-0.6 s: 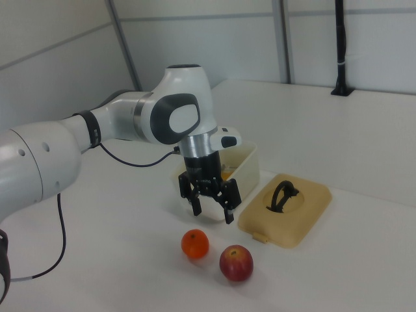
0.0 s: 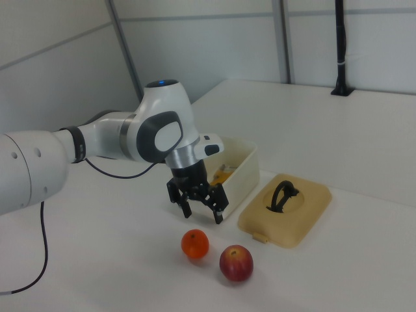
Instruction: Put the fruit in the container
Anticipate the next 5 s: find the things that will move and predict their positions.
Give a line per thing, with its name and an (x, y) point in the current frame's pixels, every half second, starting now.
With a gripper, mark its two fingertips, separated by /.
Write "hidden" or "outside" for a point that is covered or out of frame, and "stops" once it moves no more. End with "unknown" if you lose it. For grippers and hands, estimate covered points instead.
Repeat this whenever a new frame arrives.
orange: (195, 244) (195, 244) (195, 244) (194, 240) (193, 228) (202, 210) (212, 192) hidden hidden hidden hidden
gripper: (219, 221)/(191, 216) (210, 230)/(183, 224) (206, 243)/(179, 237) (204, 246)/(182, 242) (204, 232)/(181, 228) (207, 181)/(185, 175) (220, 174)/(198, 166) (217, 179)/(191, 171) (231, 224)/(204, 217) (248, 253)/(220, 247) (248, 266)/(220, 260)

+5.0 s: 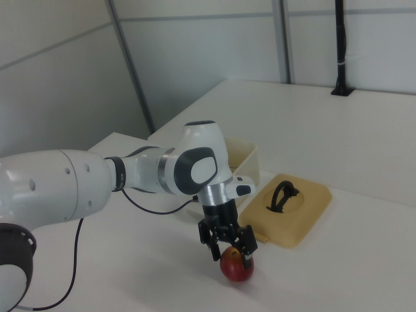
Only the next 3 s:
red apple: (237, 263) (234, 228) (232, 194) (228, 177) (224, 174) (230, 163) (232, 162)
gripper: (248, 266)/(220, 260) (249, 267)/(224, 262) (246, 221)/(221, 214) (230, 163)/(207, 157) (224, 165)/(198, 158) (213, 179)/(186, 172) (226, 200)/(196, 191)

